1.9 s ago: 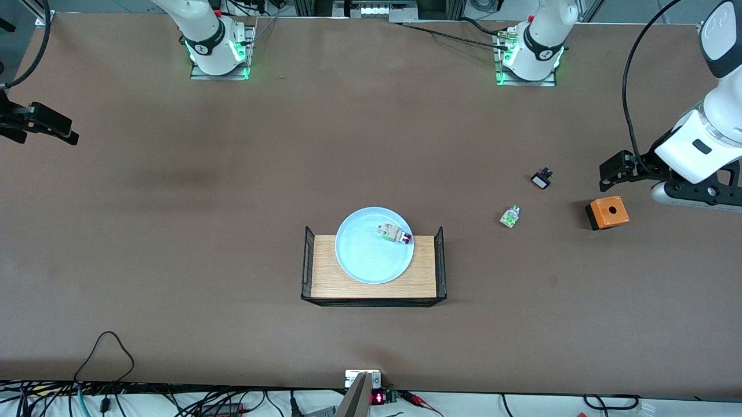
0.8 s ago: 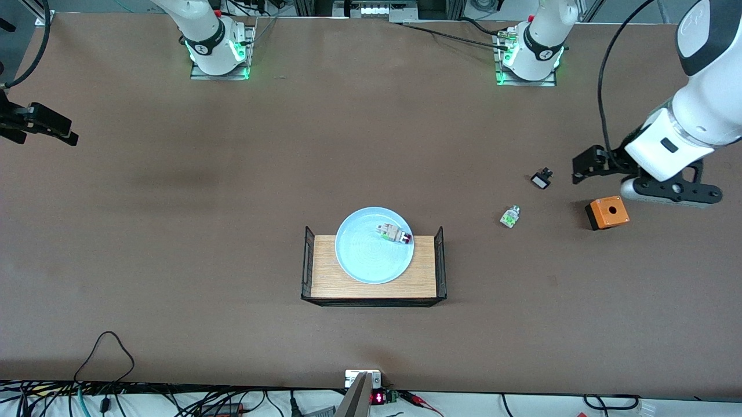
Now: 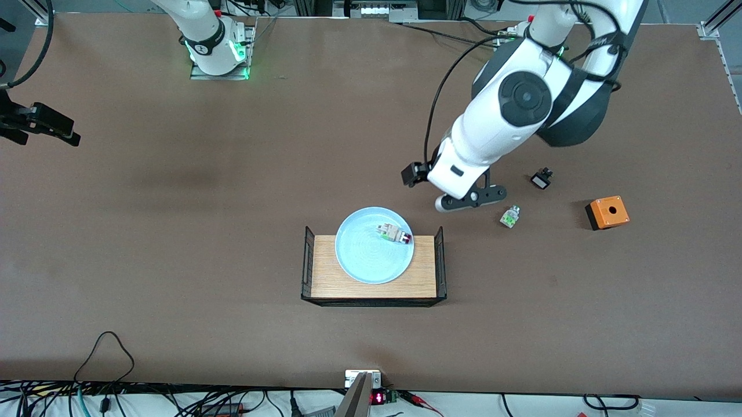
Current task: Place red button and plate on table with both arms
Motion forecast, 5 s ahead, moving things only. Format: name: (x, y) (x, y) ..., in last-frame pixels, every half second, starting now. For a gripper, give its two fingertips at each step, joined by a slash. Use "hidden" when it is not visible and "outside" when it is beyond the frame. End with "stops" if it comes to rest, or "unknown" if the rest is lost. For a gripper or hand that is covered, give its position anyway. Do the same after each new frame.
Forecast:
robot's left gripper: (411, 183)/(448, 176) (393, 212)/(426, 196) (376, 232)/(405, 213) (377, 241)/(404, 219) (370, 236)/(396, 215) (377, 242)/(403, 220) (376, 244)/(401, 222) (369, 245)/(394, 224) (369, 247)/(392, 227) (374, 244)/(387, 232) (377, 243)/(386, 236)

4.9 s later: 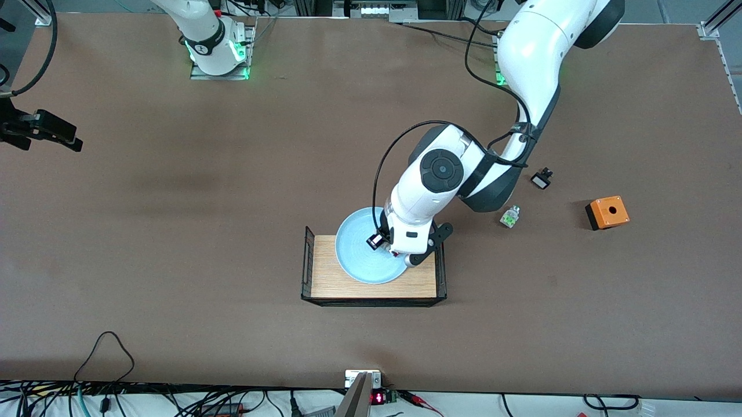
red push button: (386, 246) (392, 243) (404, 239) (451, 239) (570, 258) (642, 254) (627, 237) (600, 236) (586, 231) (580, 227) (579, 227)
robot's left gripper: (376, 242)/(385, 235) (382, 245)/(391, 238) (393, 235)/(403, 227) (438, 235)/(449, 227) (555, 258)/(568, 250) (630, 249)/(645, 246) (616, 231)/(630, 231) (586, 233)/(598, 234) (575, 225)/(586, 225) (572, 222)/(584, 222) (567, 220)/(597, 221)
robot's right gripper: (30, 146)/(78, 147) (37, 147)/(84, 147) (56, 149)/(98, 149) (75, 162)/(112, 162) (117, 172)/(159, 177) (165, 186)/(205, 194) (209, 190)/(251, 200) (221, 192)/(263, 200) (250, 190)/(294, 193) (311, 209)/(351, 206) (325, 222)/(362, 218)

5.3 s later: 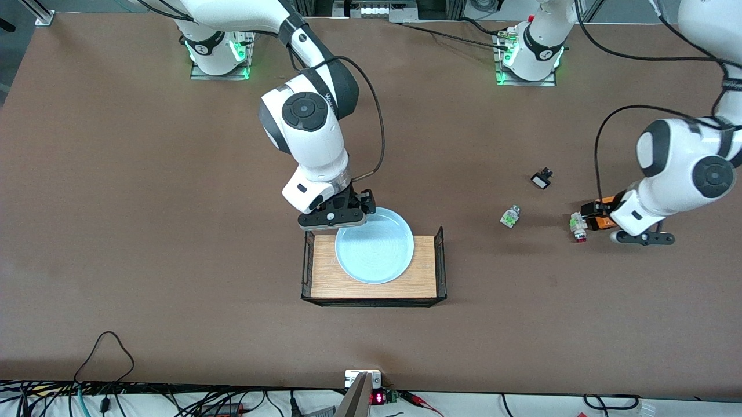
light blue plate: (374, 244) (374, 244) (374, 244) (376, 241) (380, 235) (384, 228) (378, 227) (370, 223) (368, 215) (345, 203) (296, 192)
robot's left gripper: (584, 216)/(617, 217) (600, 214)/(640, 218) (577, 202)/(624, 211) (594, 188)/(641, 193) (598, 187)/(645, 191) (600, 186)/(646, 190) (607, 187)/(653, 190) (607, 187)/(653, 190) (608, 187)/(654, 190) (608, 185)/(654, 188) (604, 179)/(650, 182)
robot's right gripper: (327, 223)/(362, 221) (329, 234)/(364, 231) (331, 236)/(360, 234) (333, 235)/(355, 233) (339, 234)/(347, 233) (346, 227)/(347, 227) (340, 219)/(341, 219) (329, 219)/(330, 219) (330, 208)/(330, 208) (314, 195)/(315, 195) (250, 186)/(251, 186)

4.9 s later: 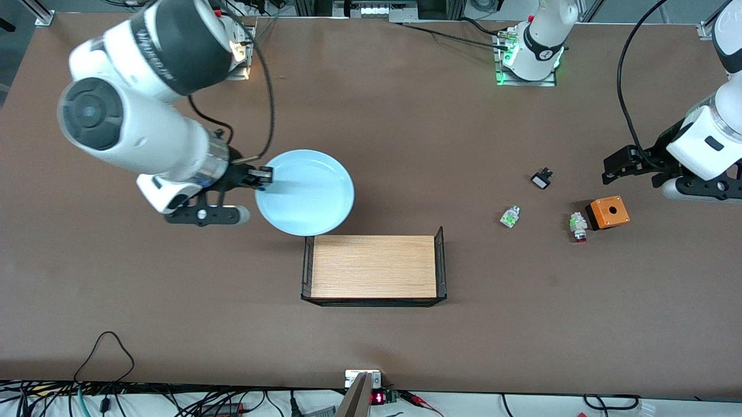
light blue plate: (305, 192) (238, 189) (195, 200) (200, 222) (209, 244) (218, 264) (220, 269) stops
robot's right gripper: (261, 186)/(262, 186) (189, 191)/(190, 191) (147, 206)/(148, 206) (145, 243)/(146, 243) (171, 257)/(172, 257) (184, 266)/(185, 266) (189, 272)/(190, 272) (191, 276)/(196, 275) (190, 275)/(215, 269) (152, 265)/(187, 257) (107, 237)/(150, 227)

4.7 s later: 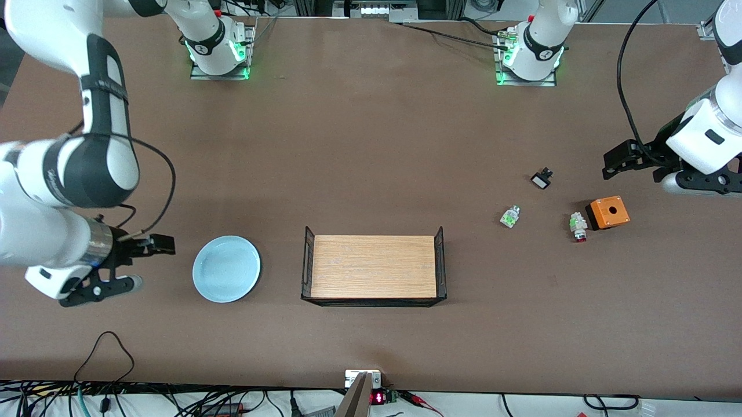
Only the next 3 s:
robot's right gripper: (130, 259)/(170, 249) (100, 227)/(144, 216) (92, 200)/(138, 190) (85, 173)/(129, 165) (63, 154)/(107, 149) (69, 132)/(116, 136) (88, 126)/(134, 128)

